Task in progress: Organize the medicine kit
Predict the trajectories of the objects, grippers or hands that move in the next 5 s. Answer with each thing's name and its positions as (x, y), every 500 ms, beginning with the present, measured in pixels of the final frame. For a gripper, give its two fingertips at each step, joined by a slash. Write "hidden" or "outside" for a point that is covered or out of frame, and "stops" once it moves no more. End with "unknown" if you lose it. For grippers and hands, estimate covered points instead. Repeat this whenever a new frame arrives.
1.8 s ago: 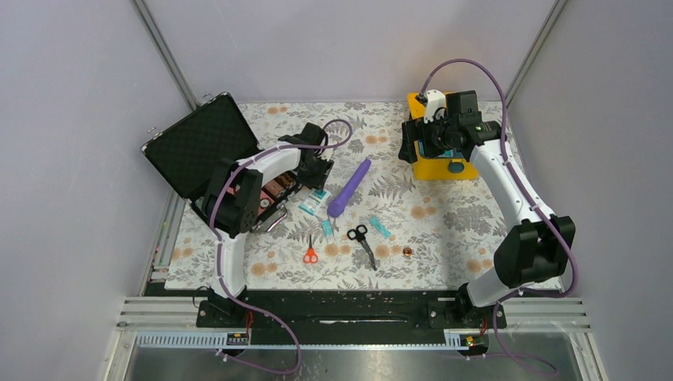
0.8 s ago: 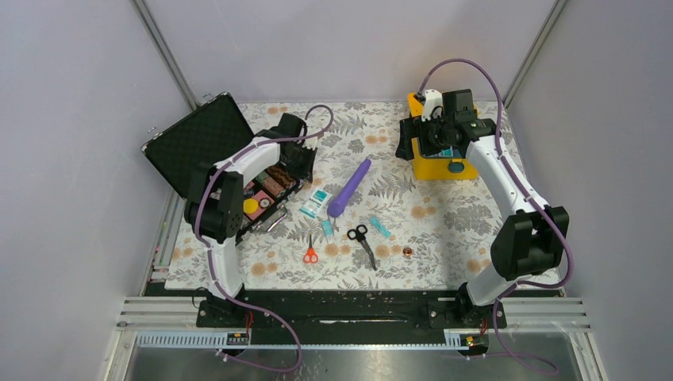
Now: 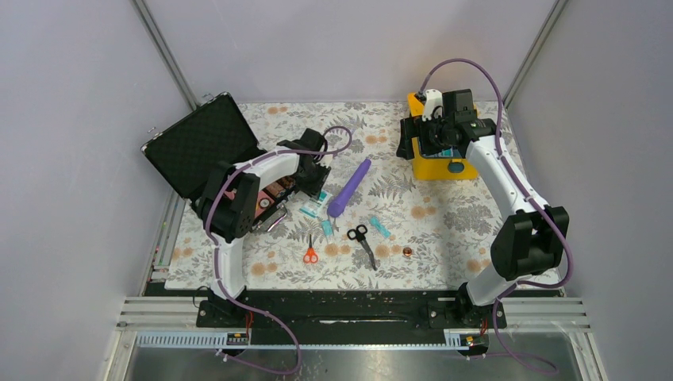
white and teal gauze packet: (314, 203) (314, 204) (312, 206) (312, 204) (323, 169) (339, 141) (355, 142) (397, 143) (447, 140) (445, 140) (444, 146)
robot's left gripper: (313, 196)/(318, 198) (311, 195)/(319, 199) (298, 209)/(310, 214) (304, 213)/(304, 213) (311, 179)/(311, 179) (340, 148)/(340, 148) (342, 150)/(342, 150) (328, 150)/(339, 153) (326, 149)/(337, 152) (323, 149)/(334, 152) (320, 150)/(332, 153)
robot's right gripper: (398, 153)/(422, 147) (401, 152)/(426, 146) (401, 151)/(426, 146) (400, 153)/(426, 148) (384, 150)/(403, 151) (350, 131)/(362, 132) (349, 131)/(349, 131) (413, 121)/(413, 121) (441, 135)/(441, 135) (439, 134)/(439, 134) (434, 144)/(434, 144)

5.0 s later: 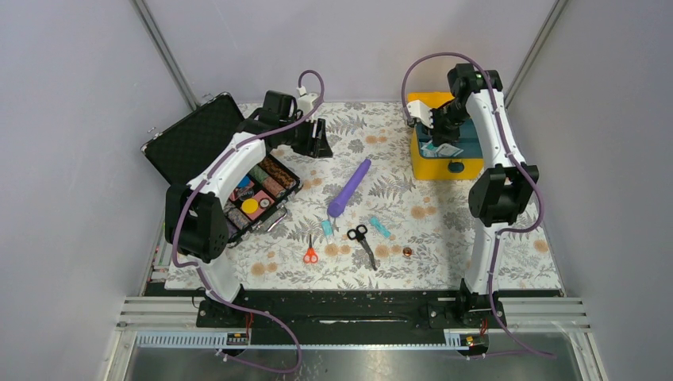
robot's right gripper: (434, 145)/(434, 145) (435, 147)/(435, 147) (432, 148)/(432, 148) (433, 155)/(433, 155) (436, 155)/(435, 151) (437, 149)/(434, 139) (436, 136)/(434, 124) (435, 137)/(435, 126) (436, 136)/(437, 125) (438, 143)/(439, 131) (437, 153)/(438, 143)

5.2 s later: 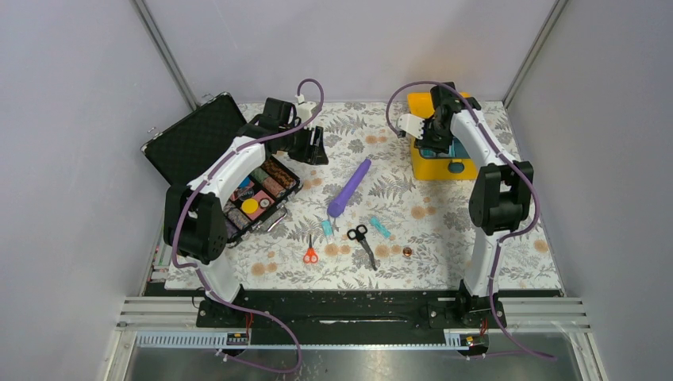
long teal sachet: (380, 226) (380, 226) (380, 226) (380, 226) (381, 226) (381, 225) (419, 190) (462, 155) (475, 149) (470, 148) (469, 148)
robot's left gripper: (315, 157)/(327, 161) (314, 158)/(327, 161) (307, 160)/(322, 164) (296, 161)/(311, 163) (293, 163)/(308, 166) (288, 162)/(303, 163) (288, 148)/(304, 150) (298, 143)/(313, 146) (291, 148)/(307, 152) (292, 149)/(308, 155) (295, 173)/(311, 176)
robot's right gripper: (437, 152)/(438, 141) (433, 142)/(437, 131) (389, 186)/(395, 180) (378, 223)/(381, 220) (379, 227)/(382, 224) (377, 227)/(378, 227) (400, 184)/(400, 184) (486, 146)/(486, 146) (477, 146)/(477, 146) (466, 136)/(471, 143) (434, 144)/(454, 152)

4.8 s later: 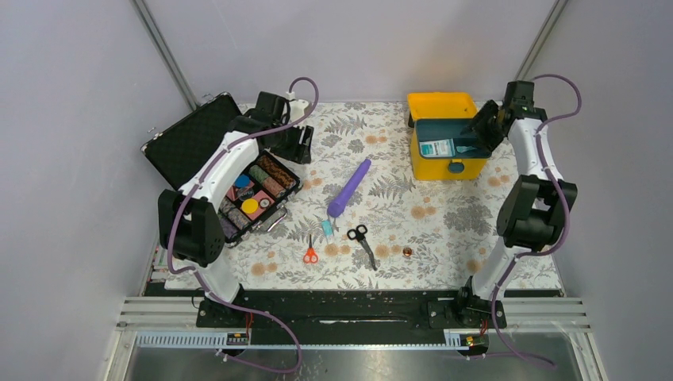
small teal sachet: (327, 227) (327, 227) (327, 227) (327, 227) (328, 227) (344, 217) (405, 172) (472, 123) (470, 135) (470, 145) (471, 148)
robot's left gripper: (294, 155)/(310, 161) (295, 172)/(311, 175) (251, 155)/(281, 152) (234, 150)/(264, 142) (230, 154)/(259, 143) (240, 139)/(268, 131) (273, 129)/(301, 135) (288, 118)/(315, 128) (285, 126)/(313, 135) stops
robot's right gripper: (461, 133)/(473, 144) (378, 177)/(392, 175) (334, 219)/(344, 211) (330, 234)/(338, 229) (333, 232)/(333, 231) (346, 238)/(346, 238) (406, 175)/(406, 175) (478, 123)/(478, 123) (477, 132)/(477, 132) (472, 143)/(472, 143) (473, 147)/(472, 142)

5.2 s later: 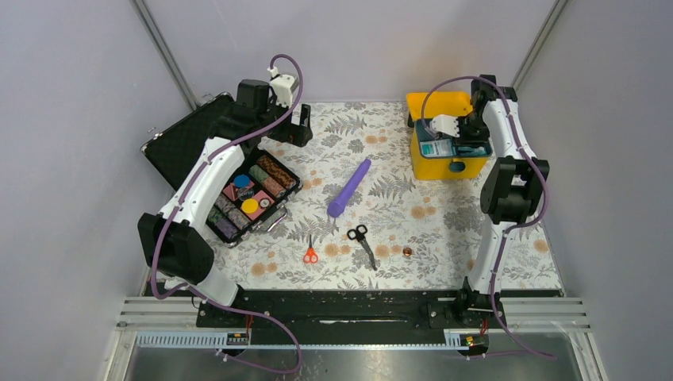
robot's left gripper: (284, 126)/(312, 135) (285, 127)/(313, 135) (291, 151)/(316, 158) (289, 164)/(314, 171) (285, 169)/(311, 176) (282, 166)/(308, 172) (279, 154)/(305, 158) (280, 154)/(306, 158) (281, 154)/(307, 158) (284, 156)/(309, 159) (282, 144)/(306, 145)
robot's right gripper: (474, 147)/(473, 138) (457, 104)/(479, 79) (403, 170)/(424, 158) (404, 212)/(419, 192) (414, 239)/(417, 218) (413, 243)/(408, 227) (417, 261)/(410, 247) (410, 256)/(404, 244) (409, 255)/(405, 248) (409, 253)/(405, 246) (399, 199)/(400, 191)

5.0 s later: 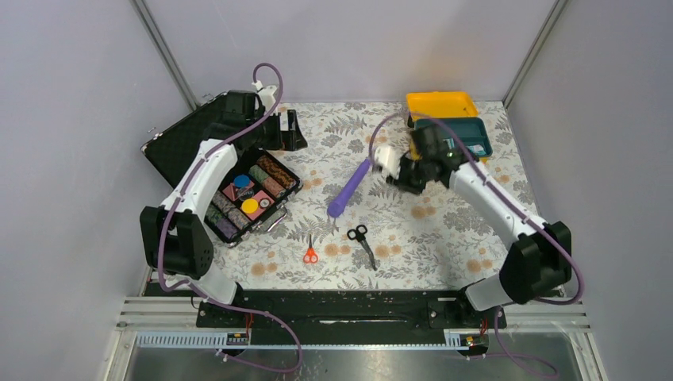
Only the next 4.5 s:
robot's left gripper: (282, 142)/(306, 143) (281, 130)/(306, 133) (281, 137)/(305, 139) (279, 140)/(304, 143) (283, 150)/(306, 159) (291, 165)/(312, 175) (287, 155)/(311, 162) (296, 165)/(317, 170) (315, 180)/(328, 178) (326, 224)/(336, 220)
robot's right gripper: (401, 189)/(402, 181) (446, 136)/(453, 132) (460, 142)/(467, 141) (455, 146)/(467, 145) (452, 132)/(466, 132) (400, 174)/(411, 170) (392, 190)/(404, 183) (394, 193)/(410, 187) (385, 240)/(396, 236) (377, 274)/(389, 270)

